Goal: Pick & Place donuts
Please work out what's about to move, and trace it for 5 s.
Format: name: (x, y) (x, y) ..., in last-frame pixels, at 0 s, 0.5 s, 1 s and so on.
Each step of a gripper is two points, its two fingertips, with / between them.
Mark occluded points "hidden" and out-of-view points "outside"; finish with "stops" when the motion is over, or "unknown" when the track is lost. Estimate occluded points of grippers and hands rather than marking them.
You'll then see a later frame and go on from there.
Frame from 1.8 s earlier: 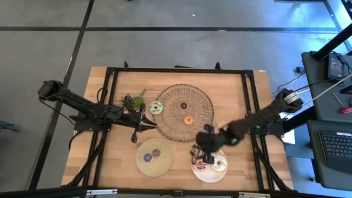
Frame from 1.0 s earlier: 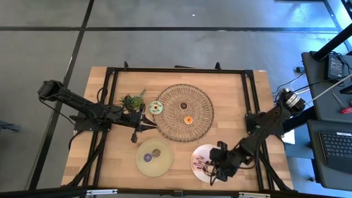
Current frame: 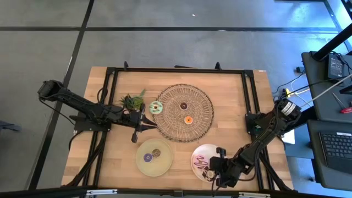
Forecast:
robot's left gripper: (157, 125)/(157, 127) (157, 126)/(157, 127) (157, 126)/(157, 127) (157, 126)/(157, 127) (157, 128)/(156, 129) (159, 124)/(158, 129) (165, 121)/(164, 128) (179, 112)/(179, 118) (186, 100)/(188, 104) (183, 101)/(185, 104) (181, 103)/(183, 106)
robot's right gripper: (210, 169)/(210, 169) (212, 174)/(212, 172) (212, 174)/(212, 169) (212, 164)/(213, 159) (209, 145)/(210, 141) (205, 133)/(205, 129) (205, 131)/(205, 126) (205, 127)/(205, 122) stops

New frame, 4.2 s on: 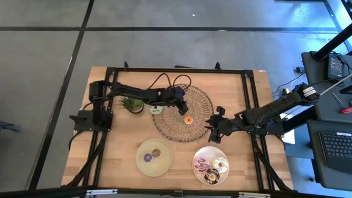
small brown donut: hidden hidden hidden (184, 107) (179, 116) (166, 143) (159, 164) hidden hidden hidden hidden
robot's left gripper: (184, 99)/(187, 102) (183, 101)/(185, 104) (182, 104)/(184, 106) (183, 106)/(183, 107) (178, 109)/(178, 109) (165, 143)/(165, 143) (156, 164)/(156, 164) (157, 161)/(157, 162) (157, 161)/(157, 163) (156, 159)/(156, 163) (154, 157)/(155, 162)

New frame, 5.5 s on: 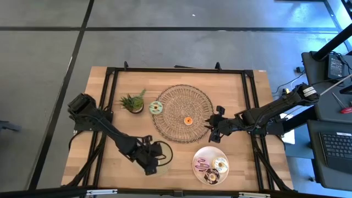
robot's left gripper: (158, 153)/(159, 158) (180, 131)/(182, 136) (189, 118)/(191, 121) (188, 117)/(191, 121) (187, 118)/(189, 121) (187, 118)/(189, 121) (188, 124)/(189, 128) (188, 126)/(188, 129) (188, 126)/(188, 127) (186, 124)/(186, 126) (186, 122)/(186, 126)

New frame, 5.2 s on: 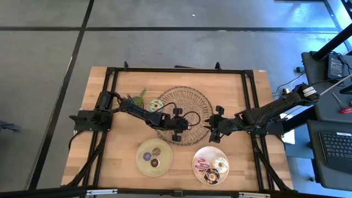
small orange donut: (186, 126) (186, 126) hidden (170, 143) (155, 159) (153, 158) (152, 157) (152, 157) hidden hidden hidden
robot's left gripper: (186, 123)/(186, 127) (186, 125)/(186, 125) (187, 122)/(187, 122) (166, 144)/(166, 144) (156, 156)/(156, 156) (154, 155)/(154, 155) (153, 154)/(153, 155) (153, 154)/(153, 155) (153, 154)/(153, 156) (152, 151)/(153, 155) (153, 139)/(155, 143)

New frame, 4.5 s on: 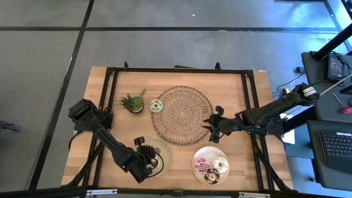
green frosted donut: (156, 106) (156, 106) (156, 106) (156, 106) (156, 106) (156, 106) (156, 106) (158, 107) (170, 115) (176, 128) (177, 118)
robot's left gripper: (152, 151)/(153, 155) (153, 139)/(155, 143) (168, 144)/(169, 149) (177, 133)/(177, 137) (162, 104)/(164, 106) (159, 105)/(162, 108) (159, 107)/(162, 109) (162, 107)/(162, 107) (172, 120)/(172, 120) (180, 134)/(180, 134) (182, 123)/(182, 123)
robot's right gripper: (203, 126)/(204, 122) (199, 126)/(200, 121) (193, 121)/(194, 116) (190, 122)/(191, 118) (192, 122)/(192, 118) (192, 119)/(193, 115) (192, 120)/(193, 115) (193, 120)/(194, 115) (193, 122)/(193, 118) (190, 133)/(189, 128) (188, 127)/(188, 122)

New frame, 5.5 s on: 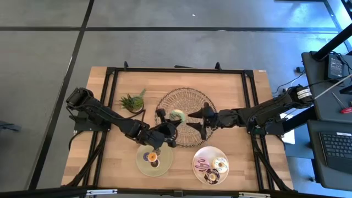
green frosted donut: (177, 117) (179, 118) (181, 120) (185, 125) (195, 137) (205, 149) (210, 155) (209, 157) stops
robot's left gripper: (181, 120)/(181, 120) (183, 122)/(183, 122) (184, 124)/(184, 124) (183, 127)/(183, 130) (174, 129)/(176, 134) (177, 129)/(178, 134) stops
robot's right gripper: (186, 123)/(188, 116) (186, 122)/(187, 115) (186, 123)/(186, 122) (186, 122)/(186, 122) (207, 152)/(206, 151) (214, 158)/(214, 158) (215, 154)/(215, 154) (213, 157)/(213, 157) (214, 160)/(214, 160) stops

